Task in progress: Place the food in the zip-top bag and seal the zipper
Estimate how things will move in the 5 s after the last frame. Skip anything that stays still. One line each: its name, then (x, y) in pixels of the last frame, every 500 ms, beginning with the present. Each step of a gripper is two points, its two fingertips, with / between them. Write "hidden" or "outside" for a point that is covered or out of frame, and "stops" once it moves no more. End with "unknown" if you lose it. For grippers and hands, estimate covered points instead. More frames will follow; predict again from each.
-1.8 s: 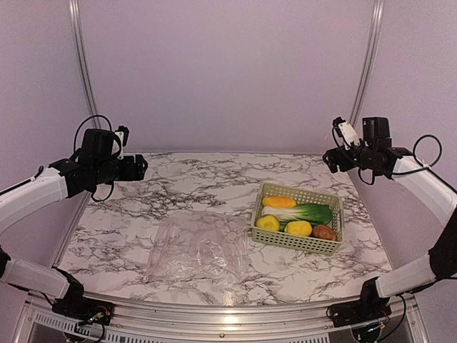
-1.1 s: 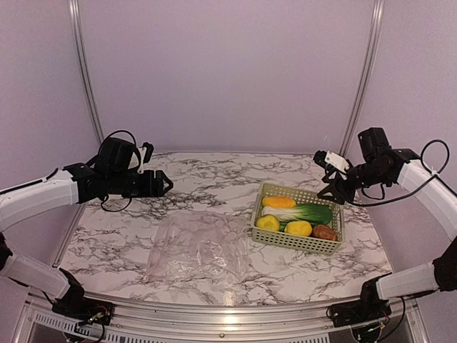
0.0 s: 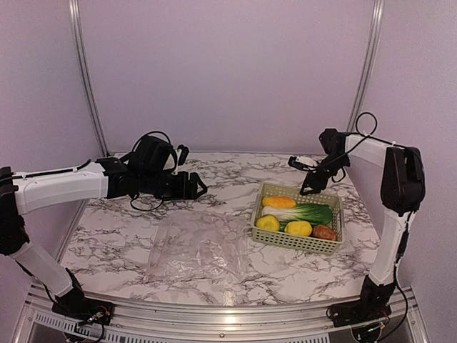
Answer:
clear zip-top bag: (199, 247) (199, 247) (199, 247) (199, 247) (199, 247) (201, 246) (204, 246) (208, 246) (197, 209) (170, 171) (172, 207)
pale green perforated basket: (298, 218) (303, 216) (308, 214) (310, 213) (308, 216) stops
yellow lemon: (298, 229) (297, 222) (296, 215) (294, 209) (289, 211) stops
green and white bok choy: (298, 214) (305, 212) (311, 210) (314, 209) (311, 212) stops
round yellow-green fruit: (268, 224) (273, 212) (279, 200) (283, 191) stops
orange-yellow mango: (279, 203) (292, 200) (305, 197) (314, 195) (313, 199) stops
green cucumber: (293, 227) hidden hidden hidden (294, 214) stops
brown potato: (324, 234) (319, 233) (313, 232) (307, 232) (300, 234) stops
robot's left gripper: (187, 192)/(206, 191) (183, 192)/(203, 191) (176, 194)/(197, 193) (161, 198)/(187, 194) (134, 224)/(158, 216) (136, 252)/(148, 244) (149, 257)/(158, 252) (161, 252)/(167, 248) (170, 220)/(170, 220) (145, 149)/(145, 149) (178, 194)/(189, 203)
robot's right gripper: (302, 194)/(305, 187) (304, 190)/(304, 190) (329, 193)/(329, 193) (329, 200)/(333, 200) (329, 201)/(336, 200) (322, 179)/(327, 173) (298, 182)/(298, 174) (297, 184)/(296, 176) (296, 186)/(296, 178) (294, 180)/(295, 172) (294, 176)/(296, 169)

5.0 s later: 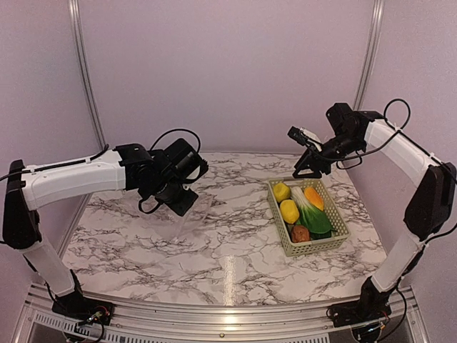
clear zip-top bag: (174, 212) (171, 226) (173, 220) (175, 214) (184, 204) (195, 195) (195, 192) (196, 191) (198, 191) (202, 191) (210, 187)
yellow lemon: (289, 212) (289, 212) (289, 212) (289, 212) (289, 212) (289, 212) (289, 212) (290, 213) (291, 213) (292, 197) (280, 167)
robot's left gripper: (178, 195)/(190, 205) (174, 189)/(193, 197) (188, 222)/(204, 231) (182, 228)/(190, 232) (194, 200)/(194, 201) (207, 191)/(207, 191) (205, 192)/(205, 192) (204, 192)/(205, 192) (207, 191)/(207, 191) (209, 192)/(209, 192) (215, 191)/(215, 191)
robot's right gripper: (294, 176)/(296, 169) (294, 178)/(297, 171) (298, 183)/(301, 176) (305, 187)/(309, 181) (309, 188)/(313, 181) (306, 201)/(311, 195) (302, 203)/(310, 196) (287, 215)/(296, 207) (286, 211)/(294, 206) (290, 204)/(296, 199) (288, 162)/(292, 155)

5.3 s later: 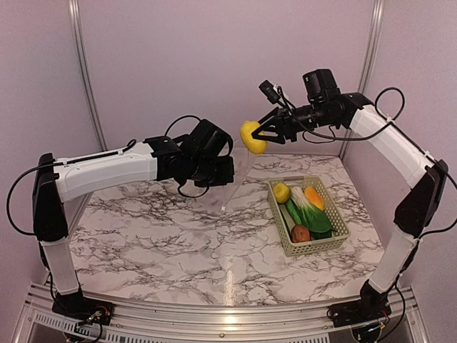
clear zip-top bag: (221, 179) (230, 167) (230, 168) (225, 169) (221, 169) (219, 170) (221, 175) (228, 184) (234, 183) (249, 205) (244, 211)
yellow lemon: (253, 137) (239, 131) (237, 130) (240, 138) (242, 147) (241, 153) (231, 168) (219, 197) (221, 201) (231, 209) (230, 211)
robot's left gripper: (227, 176)/(227, 176) (236, 159)/(237, 159) (233, 163)/(233, 163) (236, 157)/(236, 157) (230, 150)/(230, 150) (230, 153)/(230, 153) (231, 162)/(231, 162) (223, 170)/(223, 170) (237, 172)/(237, 172) (261, 201)/(261, 201) (250, 204)/(250, 204)
robot's right gripper: (254, 135)/(256, 128) (239, 127)/(242, 123) (237, 123)/(239, 120) (236, 131)/(240, 128) (243, 146)/(249, 141) (235, 150)/(243, 142) (228, 155)/(241, 139) (240, 151)/(246, 130) (256, 169)/(256, 153) (270, 187)/(266, 171) (277, 196)/(273, 184)

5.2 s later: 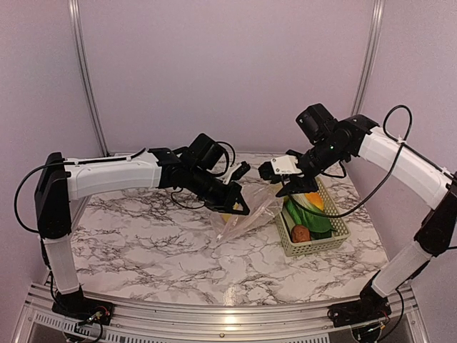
clear zip-top bag: (243, 213) (243, 214) (241, 215) (241, 210) (243, 208) (235, 196) (216, 193) (201, 193) (200, 193) (198, 191) (196, 188)
yellow lemon: (229, 212) (230, 212) (228, 214) (233, 211) (238, 210) (234, 203) (200, 204) (174, 205) (172, 205) stops
round yellow-green fruit: (281, 192) (281, 192) (281, 192) (281, 192) (281, 192) (281, 192) (281, 192) (281, 192) (281, 192) (280, 201) (279, 201)
brown potato: (300, 234) (300, 234) (300, 234) (300, 234) (300, 234) (300, 234) (300, 234) (300, 234) (300, 234) (313, 241) (313, 241)
robot's left gripper: (247, 213)/(247, 213) (247, 216)/(247, 216) (247, 216)/(247, 216) (244, 215)/(244, 215) (241, 206)/(241, 206) (228, 190)/(228, 190) (191, 153)/(191, 153) (213, 185)/(213, 185) (210, 189)/(210, 189) (211, 186)/(211, 186) (210, 184)/(210, 184)
robot's right gripper: (277, 196)/(273, 184) (277, 203)/(272, 191) (277, 207)/(272, 198) (273, 196)/(273, 196) (285, 198)/(285, 198) (273, 184)/(270, 175) (303, 172)/(305, 166) (313, 215)/(320, 207) (314, 228)/(326, 217) (313, 230)/(326, 221) (322, 224)/(323, 223)

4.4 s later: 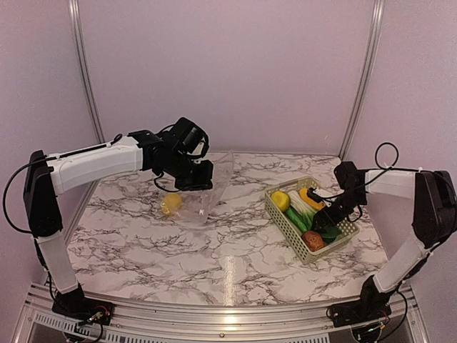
clear zip-top bag: (198, 191) (196, 189) (194, 185) (199, 184) (212, 188) (221, 195) (229, 204) (232, 209) (230, 199) (217, 169) (219, 188)
yellow lemon: (171, 204) (170, 203) (170, 203) (174, 202) (185, 203) (190, 204) hidden hidden (201, 204) (197, 196) (193, 203)
green and white bok choy: (313, 215) (314, 213) (304, 194) (288, 176) (280, 188) (279, 204) (269, 208) (259, 206) (247, 198) (227, 171) (230, 192)
green cucumber: (296, 219) (297, 220) (300, 217) (303, 214) stops
robot's left gripper: (210, 187)/(210, 187) (210, 185)/(210, 185) (208, 177)/(208, 177) (218, 175)/(218, 175) (234, 182)/(234, 182) (237, 183)/(237, 183) (252, 200)/(252, 201) (253, 204)/(253, 204) (243, 189)/(243, 189) (204, 140)/(204, 140) (220, 167)/(220, 167)
robot's right gripper: (313, 230)/(326, 220) (321, 224)/(322, 223) (320, 193)/(321, 192) (295, 183)/(295, 182) (289, 200)/(289, 200) (286, 220)/(286, 221) (280, 214)/(280, 216) (269, 194)/(269, 214) (284, 176)/(279, 199) (300, 148)/(300, 142) (256, 178)/(253, 166)

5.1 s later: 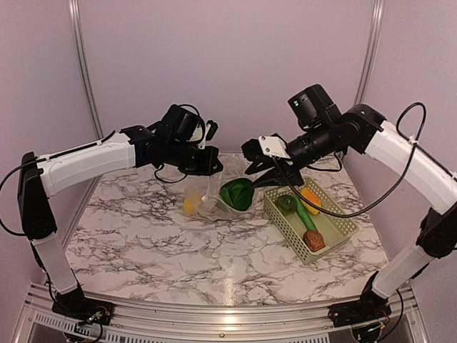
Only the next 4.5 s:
clear zip-top bag: (220, 191) (220, 193) (218, 192) (216, 190) (214, 191) (209, 184) (202, 187) stops
yellow lemon: (192, 204) (192, 204) (192, 206) (193, 213) (195, 219) (192, 219) (180, 223) (178, 224) stops
green and white bok choy: (231, 196) (230, 197) (228, 195) (226, 196) (225, 198) (219, 195) (210, 202) stops
robot's left gripper: (221, 169)/(221, 169) (222, 174)/(222, 174) (221, 173)/(222, 173) (213, 168)/(214, 168) (195, 177)/(206, 178) (197, 168)/(197, 168) (193, 162)/(193, 162) (193, 159)/(194, 159) (194, 159)/(194, 159) (193, 165)/(194, 165)
robot's right gripper: (251, 186)/(248, 174) (247, 226)/(239, 209) (241, 215)/(241, 215) (233, 194)/(233, 194) (229, 186)/(229, 186) (226, 182)/(226, 182) (225, 188)/(221, 175) (278, 153)/(280, 140) (309, 196)/(313, 191) (295, 201)/(300, 191)

